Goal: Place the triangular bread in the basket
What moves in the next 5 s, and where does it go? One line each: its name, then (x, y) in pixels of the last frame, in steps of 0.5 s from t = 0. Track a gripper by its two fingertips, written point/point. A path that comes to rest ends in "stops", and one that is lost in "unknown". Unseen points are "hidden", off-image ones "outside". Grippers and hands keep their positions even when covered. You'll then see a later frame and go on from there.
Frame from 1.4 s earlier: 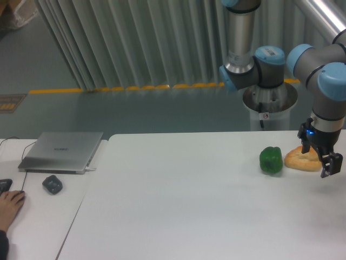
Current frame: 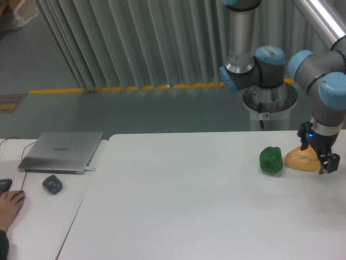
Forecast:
triangular bread: (305, 159) (305, 159) (305, 159) (305, 159) (305, 159) (307, 159) (314, 157) hidden hidden hidden hidden
gripper: (323, 171)/(305, 150) (325, 166)/(309, 145) (319, 165)/(306, 143) (322, 159)/(310, 138) (324, 164)/(310, 143) (314, 166)/(301, 147) (312, 155)/(312, 155) (328, 152)/(328, 152) outside outside outside

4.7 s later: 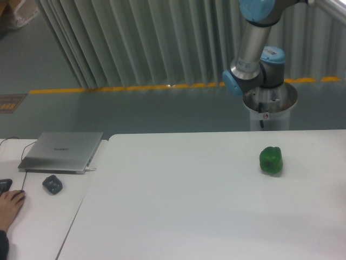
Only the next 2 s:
gripper: outside outside outside outside outside/(326, 161)

